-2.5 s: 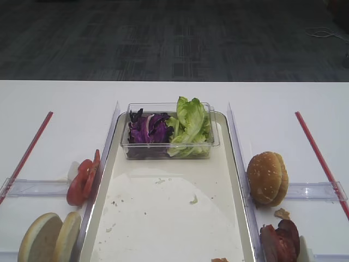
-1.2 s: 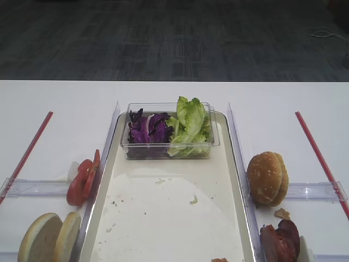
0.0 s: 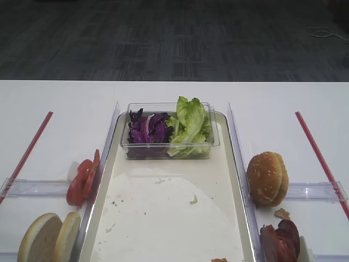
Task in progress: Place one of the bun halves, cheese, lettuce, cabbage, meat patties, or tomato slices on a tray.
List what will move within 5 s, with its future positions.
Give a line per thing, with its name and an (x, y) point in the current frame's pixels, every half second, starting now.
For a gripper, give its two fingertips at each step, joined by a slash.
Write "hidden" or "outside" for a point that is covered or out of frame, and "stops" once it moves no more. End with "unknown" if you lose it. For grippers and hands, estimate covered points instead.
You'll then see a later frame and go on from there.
pale plain bun half: (67, 242) (67, 242) (67, 242) (67, 242) (67, 242) (67, 242) (65, 243) (62, 240) (60, 233) (58, 226) (67, 212)
black gripper: outside outside (39, 236)/(20, 231) (53, 235)/(32, 230) (69, 239)/(48, 233) (76, 242)/(55, 236) (74, 243)/(57, 238) (69, 238)/(55, 233) (64, 228)/(53, 223) (60, 218)/(51, 213) (69, 204)/(60, 200)

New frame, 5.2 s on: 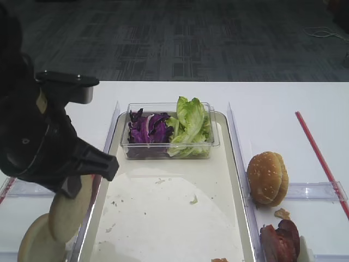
pale plain bun half: (70, 206) (91, 198) (119, 196) (150, 197) (166, 203) (172, 210) (172, 220) (174, 228) (174, 228) (182, 232) (187, 235)
black gripper: (73, 198)/(64, 194) (92, 190)/(83, 187) (117, 188)/(109, 187) (145, 188)/(138, 189) (161, 192)/(154, 195) (166, 200)/(159, 203) (166, 210)/(159, 213) (166, 217)/(158, 221) (168, 215)/(155, 221) (167, 209)/(152, 217) (167, 207)/(151, 215)

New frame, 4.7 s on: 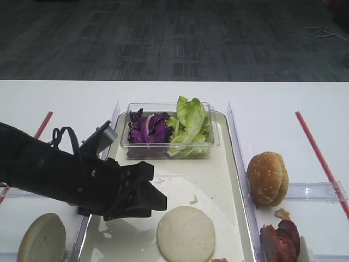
black gripper: (166, 206)/(151, 214) (167, 207)/(151, 216) (156, 206)/(139, 212) (128, 200)/(109, 201) (99, 194)/(79, 190) (63, 190)/(42, 183) (53, 189)/(32, 180) outside outside outside outside

